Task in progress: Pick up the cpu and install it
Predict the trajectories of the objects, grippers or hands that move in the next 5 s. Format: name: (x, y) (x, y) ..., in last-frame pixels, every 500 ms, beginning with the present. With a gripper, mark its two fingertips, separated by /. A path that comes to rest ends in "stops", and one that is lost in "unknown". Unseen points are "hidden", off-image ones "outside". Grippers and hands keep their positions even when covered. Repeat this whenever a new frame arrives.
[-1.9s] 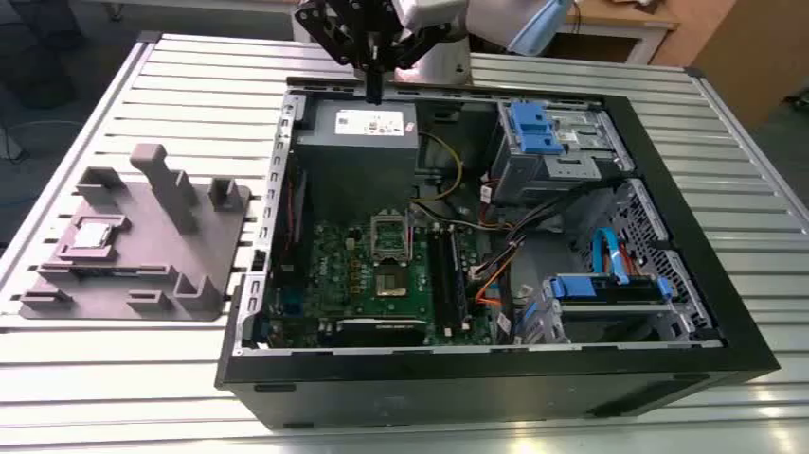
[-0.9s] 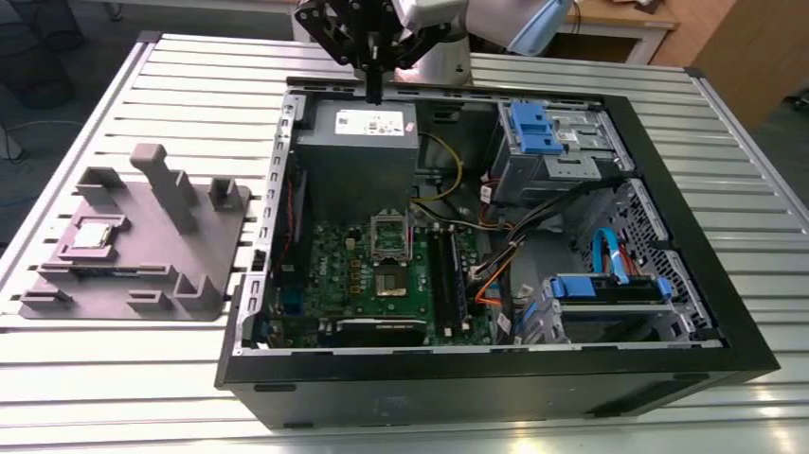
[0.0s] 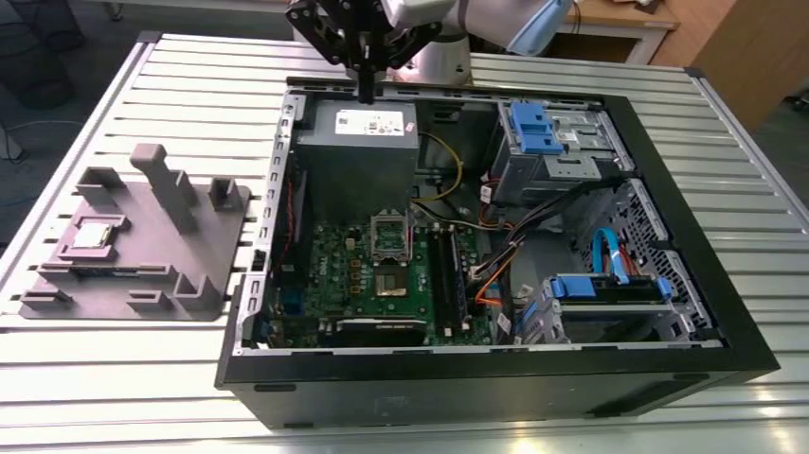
gripper: (369, 108)/(368, 108) (363, 108)/(362, 108) (356, 108)/(355, 108) (349, 108)/(349, 108) (342, 108)/(342, 108) (336, 108)/(335, 108) (328, 108)/(328, 108) (319, 108)/(318, 108) (309, 109)/(308, 109) (302, 109)/(301, 109) (296, 109)/(296, 109)

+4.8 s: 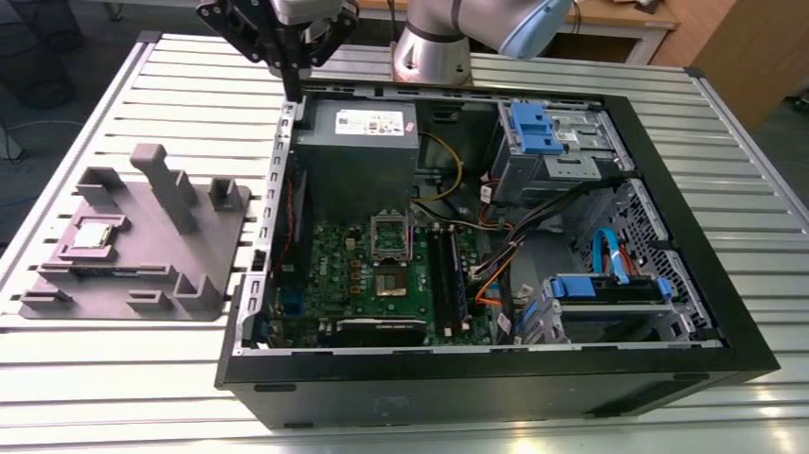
gripper: (299, 109)/(298, 109) (293, 109)/(293, 109) (292, 109)/(292, 109) (290, 109)/(289, 109) (287, 109)/(287, 109) (286, 109)/(285, 109) (283, 109)/(282, 109) stops

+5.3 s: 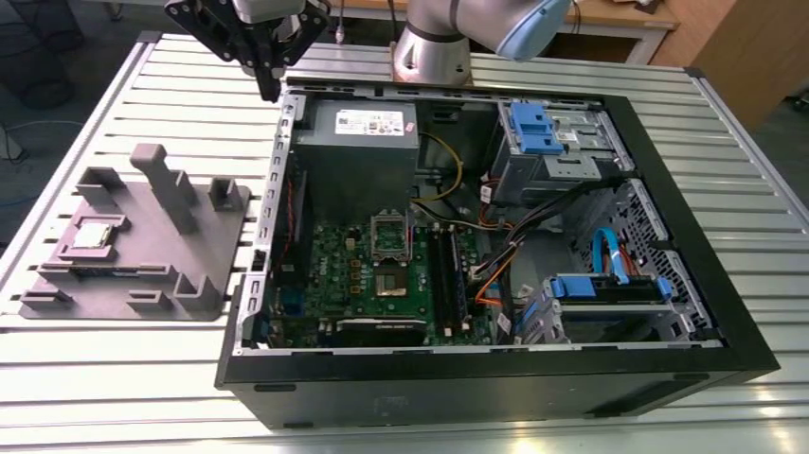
gripper: (274, 109)/(273, 109) (270, 109)/(269, 109) (262, 109)/(262, 109) (251, 109)/(250, 109) (239, 110)/(239, 110) (235, 111)/(234, 110) (232, 111)/(231, 111) (225, 112)/(225, 112) (217, 112)/(217, 112) (209, 113)/(208, 113) (198, 114)/(197, 114)

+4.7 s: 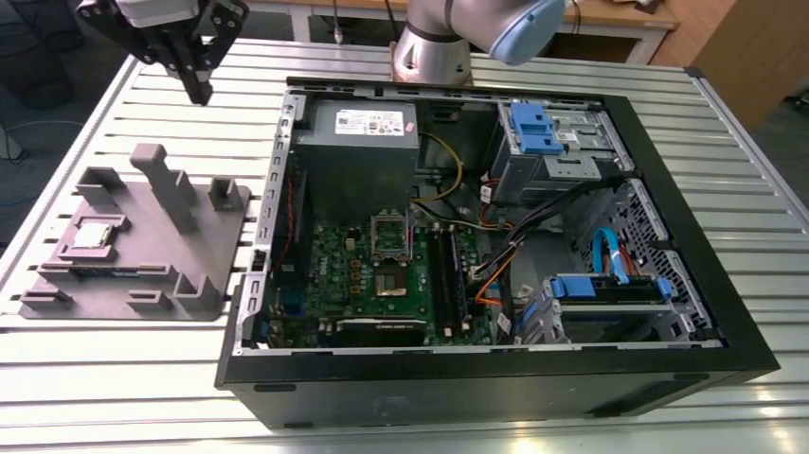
gripper: (204, 114)/(204, 114) (194, 114)/(193, 114) (185, 114)/(184, 114) (178, 115)/(178, 114) (173, 115)/(172, 115) (169, 115)/(168, 115) (165, 115)/(165, 115) (162, 115)/(162, 115) (158, 115)/(158, 115) stops

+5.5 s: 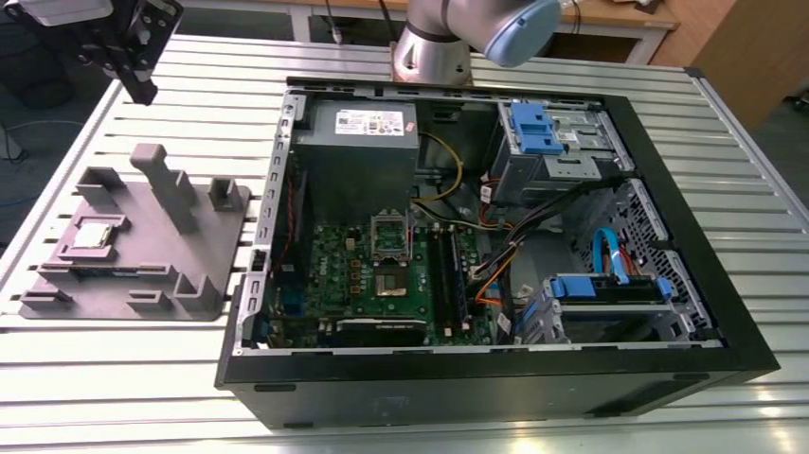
gripper: (149, 115)/(148, 115) (146, 115)/(145, 115) (142, 116)/(141, 116) (138, 116)/(137, 116) (134, 116)/(134, 116) (133, 116)/(132, 116) (131, 116)/(130, 116) (128, 116)/(127, 116) stops

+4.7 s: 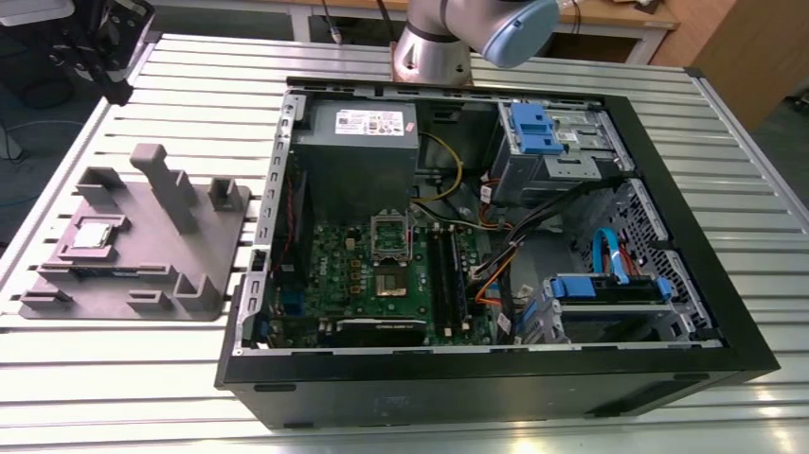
gripper: (124, 116)/(123, 116) (121, 117)/(120, 117) (111, 119)/(110, 119) (104, 123)/(103, 123) (99, 128)/(98, 128) (92, 133)/(92, 133) (88, 137)/(88, 137) (85, 140)/(85, 140) (84, 143)/(83, 143) stops

